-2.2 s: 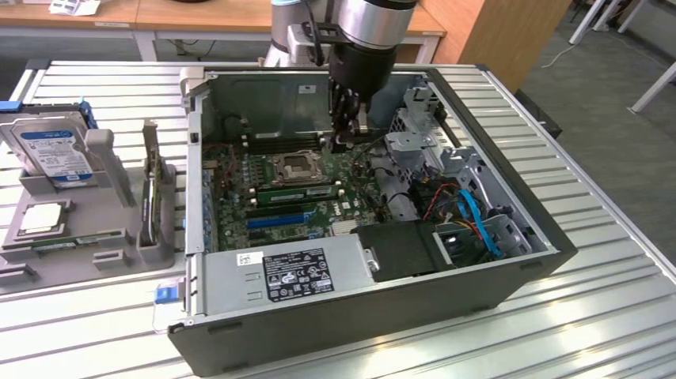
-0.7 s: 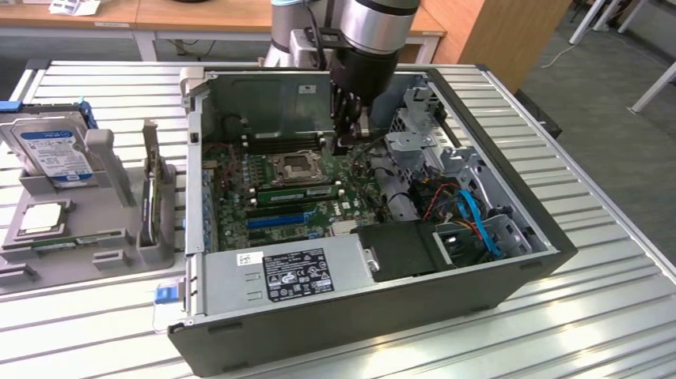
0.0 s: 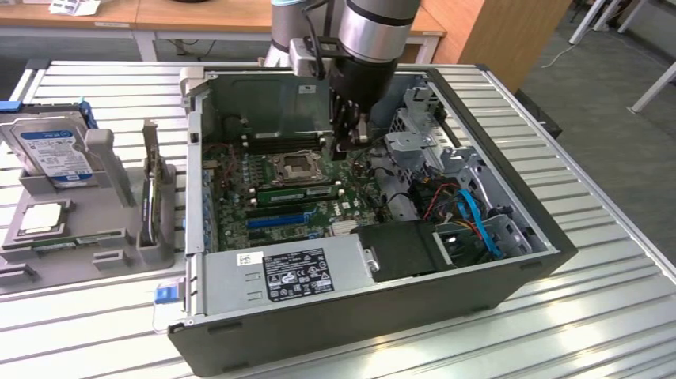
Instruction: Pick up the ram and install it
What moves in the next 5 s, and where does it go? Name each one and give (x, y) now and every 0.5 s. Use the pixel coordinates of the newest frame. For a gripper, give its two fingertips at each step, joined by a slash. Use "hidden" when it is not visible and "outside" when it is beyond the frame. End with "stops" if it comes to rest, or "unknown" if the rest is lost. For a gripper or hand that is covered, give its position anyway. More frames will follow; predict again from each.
gripper: (335, 161)/(335, 161) (334, 163)/(334, 163) (334, 165)/(334, 165) (333, 167)/(333, 168) (333, 170)/(333, 170) (332, 172)/(332, 172) (332, 174)/(332, 174) (332, 176)/(332, 176) stops

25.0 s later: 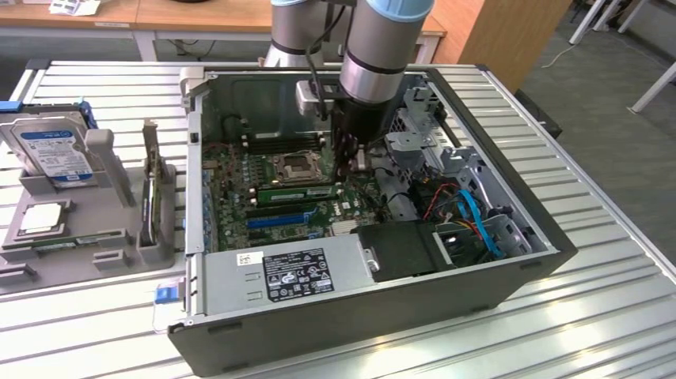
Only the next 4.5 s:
gripper: (336, 183)/(336, 183) (336, 179)/(336, 179) (337, 178)/(337, 178) (333, 178)/(334, 178) (323, 179)/(323, 179) (311, 180)/(311, 180) (304, 180)/(304, 180) (298, 181)/(298, 181) (293, 181)/(293, 181) (290, 182)/(290, 182)

